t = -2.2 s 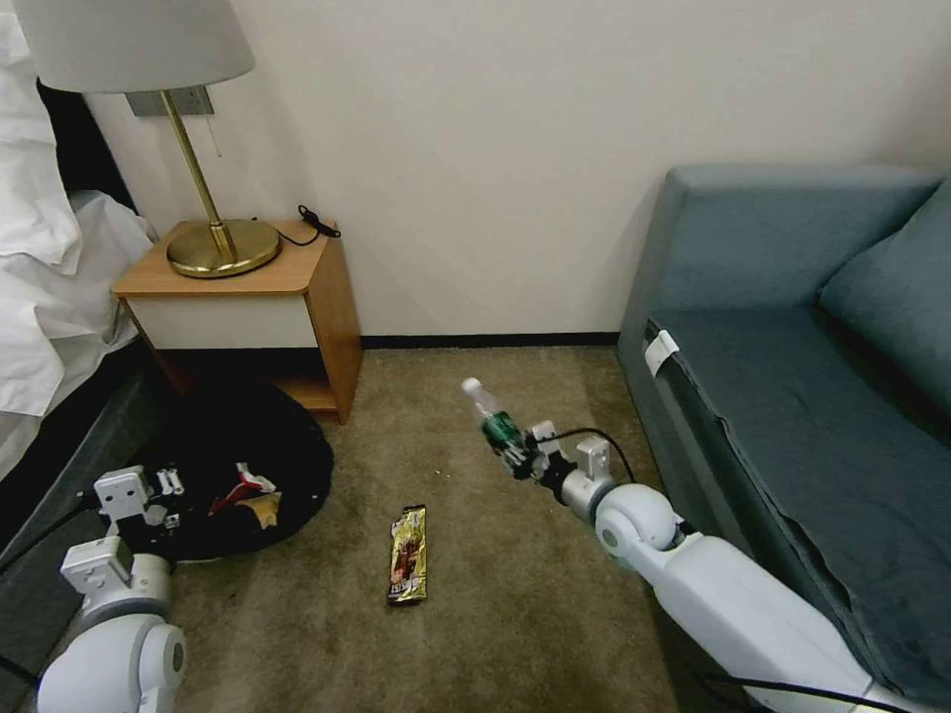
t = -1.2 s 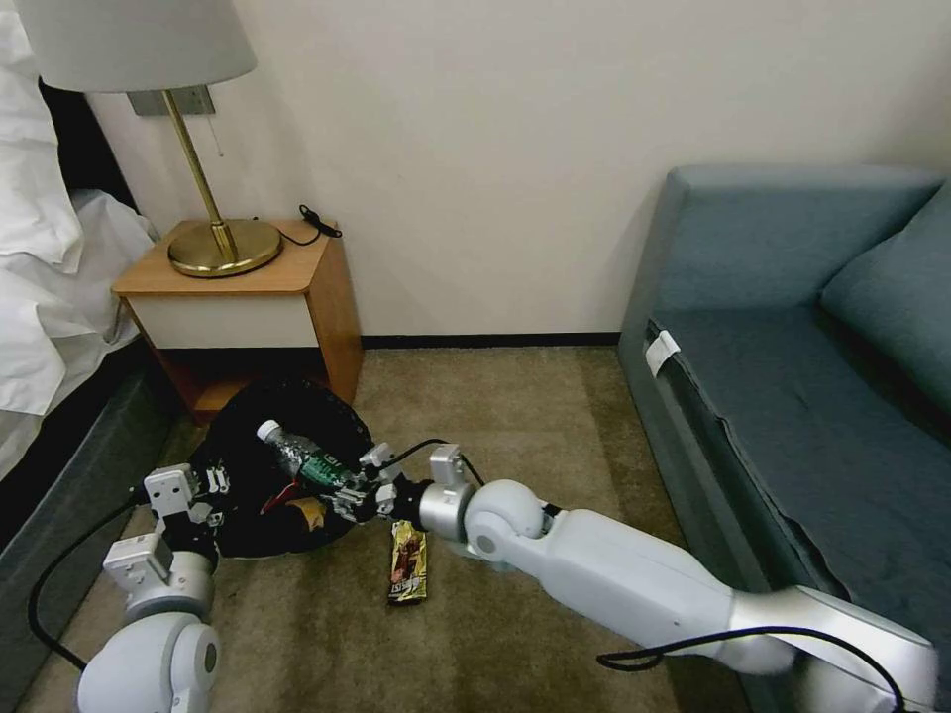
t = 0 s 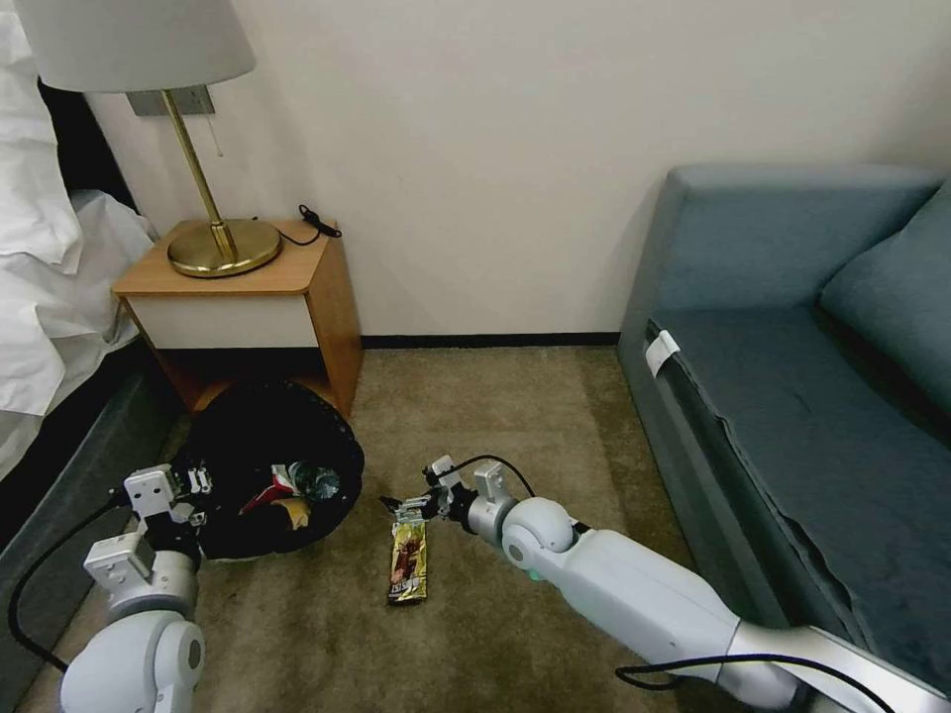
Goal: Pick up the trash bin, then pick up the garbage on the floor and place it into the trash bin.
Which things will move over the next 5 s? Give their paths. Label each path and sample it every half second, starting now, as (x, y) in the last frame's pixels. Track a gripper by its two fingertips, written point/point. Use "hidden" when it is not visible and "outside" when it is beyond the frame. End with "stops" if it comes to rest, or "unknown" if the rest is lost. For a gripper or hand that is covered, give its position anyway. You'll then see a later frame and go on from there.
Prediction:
robot's right gripper: (427, 475)/(386, 501) (422, 498)/(382, 525) (427, 540)/(388, 570) (428, 561)/(390, 592) (434, 571)/(397, 601) (433, 579)/(396, 610) (434, 582)/(397, 614) (434, 581)/(399, 610) (426, 587)/(403, 607) (421, 592)/(407, 604) (415, 598)/(414, 599)

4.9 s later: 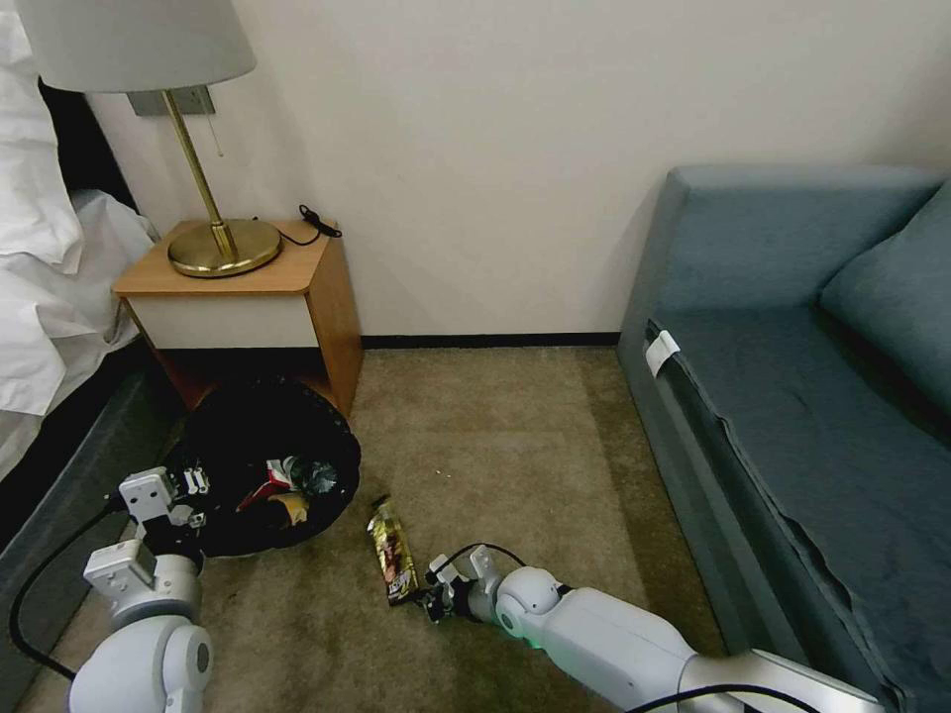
gold snack wrapper: (391, 551) (386, 550) (384, 545) (387, 539) (394, 531) (430, 524) (458, 536) stops
robot's right gripper: (415, 599)/(415, 599) (418, 592)/(418, 592) (435, 547)/(435, 547) (432, 536)/(432, 536) (427, 531)/(427, 531) (469, 483)/(469, 483) (487, 474)/(487, 475) (487, 514)/(487, 514) (463, 542)/(448, 558) (468, 528)/(438, 564) (472, 526)/(443, 562)

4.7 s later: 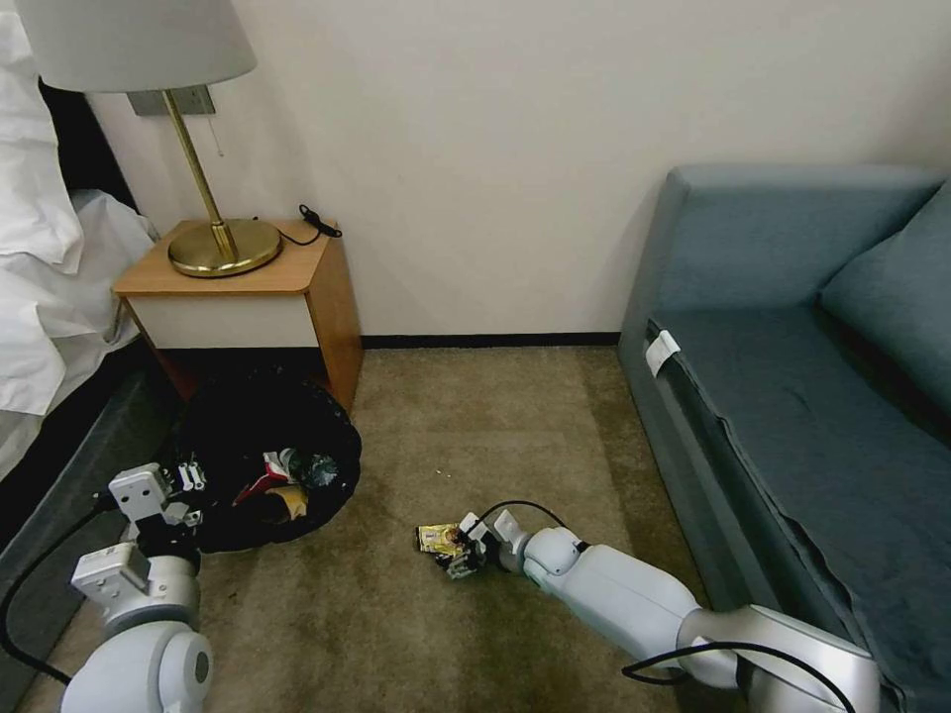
gold snack wrapper: (464, 538) (462, 535) (461, 533) (459, 531) (456, 523) (459, 446) (411, 371) (343, 385) (273, 420) (278, 425) (282, 430)
red and white wrapper: (264, 477) (266, 475) (265, 476) (264, 476) (263, 478) (264, 476) (264, 476) (267, 481) (270, 486) (275, 487) (280, 491)
robot's left gripper: (181, 445)/(186, 444) (182, 443)/(186, 442) (181, 444)/(186, 443) (180, 445)/(185, 443) (180, 446)/(184, 445) (180, 442)/(185, 440) (181, 443)/(186, 442) (187, 448)/(192, 446) (192, 450)/(197, 449) (196, 453)/(201, 451) (198, 458)/(203, 456)
robot's right gripper: (469, 526)/(440, 562) (473, 525)/(445, 561) (470, 529)/(450, 555) (463, 538)/(458, 544) (457, 529)/(457, 529) (462, 442)/(461, 442) (419, 379)/(418, 379) (315, 378)/(314, 378) (278, 430)/(276, 431) (310, 434)/(279, 453) (338, 423)/(290, 450)

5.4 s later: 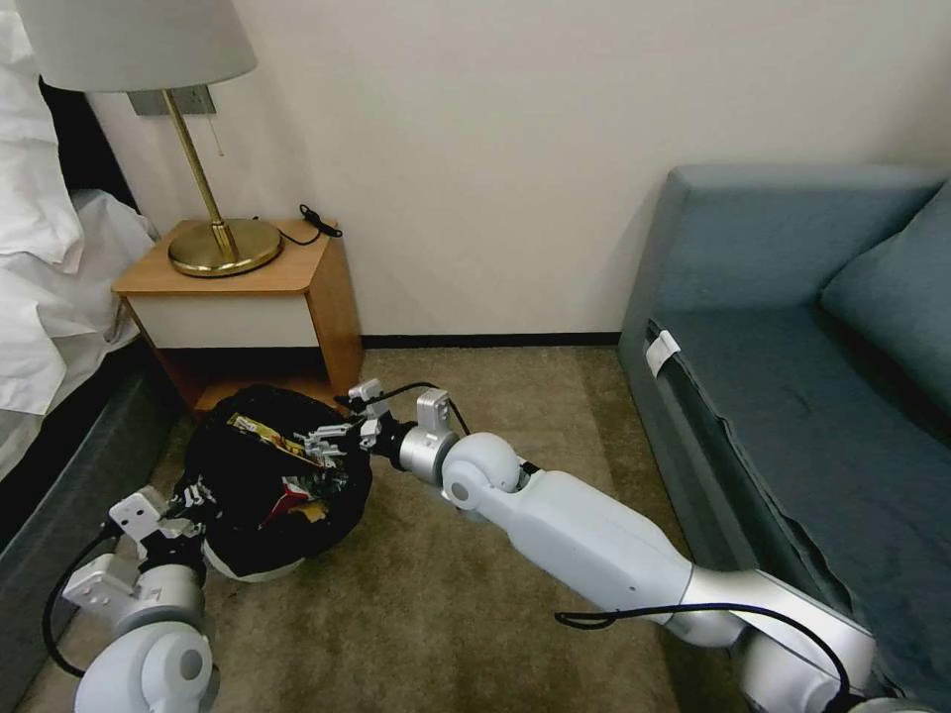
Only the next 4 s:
trash bin with black liner: (275, 481) (290, 493) (299, 507) (285, 515) (278, 517) stops
plastic bottle with green label: (327, 480) (336, 484) (340, 493) (325, 501) (302, 496) (278, 492) hidden hidden hidden
gold snack wrapper: (279, 441) (294, 447) (300, 459) (305, 502) (289, 516) (273, 530) hidden hidden hidden
red and white wrapper: (288, 501) (306, 507) (315, 517) (290, 526) (278, 534) (266, 542) stops
tan piece of garbage: (312, 510) (322, 511) (328, 520) (305, 523) hidden hidden hidden hidden hidden
robot's left gripper: (194, 474)/(197, 472) (213, 478)/(215, 475) (226, 495)/(228, 492) (211, 523)/(217, 516) (129, 537)/(173, 505) (107, 468)/(191, 443) (199, 413)/(272, 406) (260, 400)/(325, 399) (258, 401)/(325, 399)
robot's right gripper: (338, 398)/(288, 425) (369, 368)/(320, 389) (373, 382)/(325, 404) (368, 388)/(321, 410) (384, 375)/(336, 394) (446, 359)/(400, 362) (519, 389)/(477, 382) (536, 403)/(496, 392) (536, 402)/(495, 391)

